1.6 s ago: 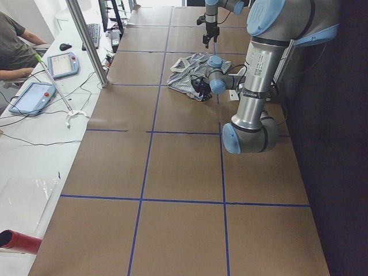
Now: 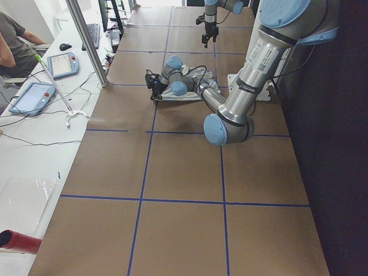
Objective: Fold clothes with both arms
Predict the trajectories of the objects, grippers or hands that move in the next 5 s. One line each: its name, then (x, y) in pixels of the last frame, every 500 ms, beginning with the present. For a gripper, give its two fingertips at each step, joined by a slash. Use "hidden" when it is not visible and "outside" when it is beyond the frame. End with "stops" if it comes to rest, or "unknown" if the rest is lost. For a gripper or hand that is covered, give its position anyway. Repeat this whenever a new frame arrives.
striped shirt: (185, 84) (179, 87) (172, 91) (166, 94) stops
robot's left gripper: (151, 100)/(151, 99) (126, 99)/(126, 99) (128, 105)/(128, 102) (142, 107)/(142, 103) (145, 110)/(145, 106) stops
robot's right gripper: (207, 49)/(215, 44) (204, 48)/(212, 43) (194, 55)/(202, 51) (190, 70)/(195, 63) (191, 84)/(193, 76) (192, 91)/(193, 82) (195, 93)/(195, 85) (197, 95)/(196, 88) (198, 95)/(197, 89) (197, 92)/(197, 92) (196, 85)/(196, 85)

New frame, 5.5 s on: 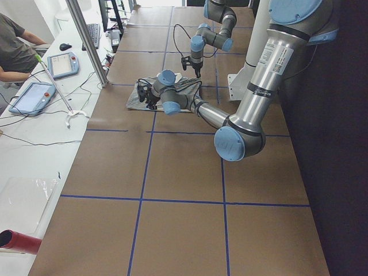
robot's right gripper: (198, 79)/(198, 78) (198, 76)/(198, 76) (199, 75)/(198, 72) (196, 75)/(195, 70) (187, 78)/(187, 75) (178, 83)/(178, 79) (177, 85)/(177, 81) stops

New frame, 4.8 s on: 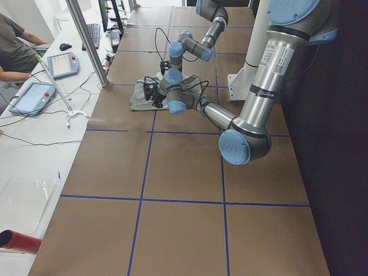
robot's right gripper: (178, 85)/(178, 83) (178, 86)/(178, 83) (179, 85)/(179, 84) (175, 82)/(175, 82) (175, 75)/(175, 75) (177, 74)/(177, 72) (179, 75)/(179, 71) (193, 76)/(195, 72) (191, 78)/(194, 76) (191, 79)/(196, 76) (191, 82)/(197, 78)

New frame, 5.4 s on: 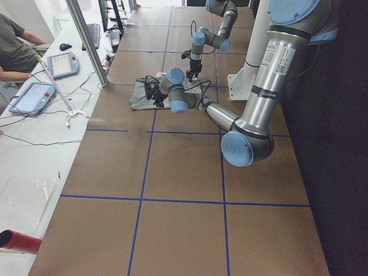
robot's left gripper: (155, 105)/(154, 100) (155, 104)/(154, 99) (157, 102)/(156, 97) (179, 98)/(177, 93) (201, 101)/(198, 96) (208, 103)/(205, 98) (210, 103)/(207, 99) (209, 103)/(207, 100) (209, 97)/(208, 97) (208, 79)/(208, 79) (185, 79)/(185, 79)
robot's right gripper: (191, 83)/(197, 79) (195, 80)/(195, 80) (196, 76)/(197, 76) (198, 75)/(198, 75) (199, 75)/(199, 75) (199, 75)/(199, 75) (199, 75)/(199, 75) (199, 75)/(199, 75) (200, 75)/(200, 74) (202, 62)/(203, 62) (185, 62)/(185, 62)

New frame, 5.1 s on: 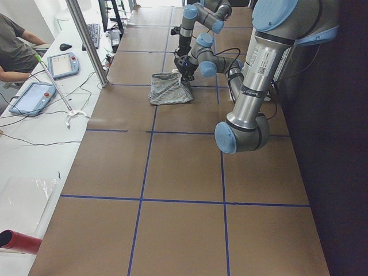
robot's left gripper: (182, 81)/(182, 80) (164, 89)/(164, 88) (142, 99)/(141, 94) (156, 92)/(155, 88) (177, 86)/(177, 86) (173, 91)/(173, 91) (146, 93)/(146, 93) (132, 91)/(132, 91) (151, 90)/(151, 89) (158, 95)/(158, 94) (142, 102)/(142, 101)
robot's right gripper: (182, 63)/(182, 62) (166, 70)/(167, 70) (147, 67)/(152, 65) (147, 62)/(155, 58) (149, 61)/(156, 57) (151, 59)/(158, 55) (153, 58)/(160, 54) (155, 60)/(162, 56) (158, 65)/(165, 60) stops

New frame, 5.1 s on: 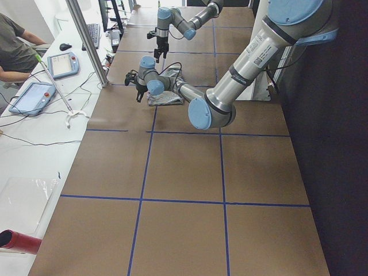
robot's left gripper: (139, 102)/(139, 102) (134, 98)/(134, 98) (139, 97)/(139, 97) (141, 96)/(141, 96) (142, 95)/(142, 95) (144, 95)/(144, 95) (140, 104)/(140, 104) (130, 136)/(130, 136) (144, 157)/(144, 156) (160, 173)/(164, 158) (172, 186)/(175, 166)
robot's right gripper: (159, 64)/(165, 60) (164, 72)/(170, 67) (167, 83)/(168, 82) (164, 84)/(164, 84) (151, 78)/(151, 78) (140, 63)/(140, 63) (144, 45)/(144, 45) (155, 21)/(155, 21) (172, 8)/(172, 7) (180, 6)/(180, 2) (181, 7)/(180, 2)

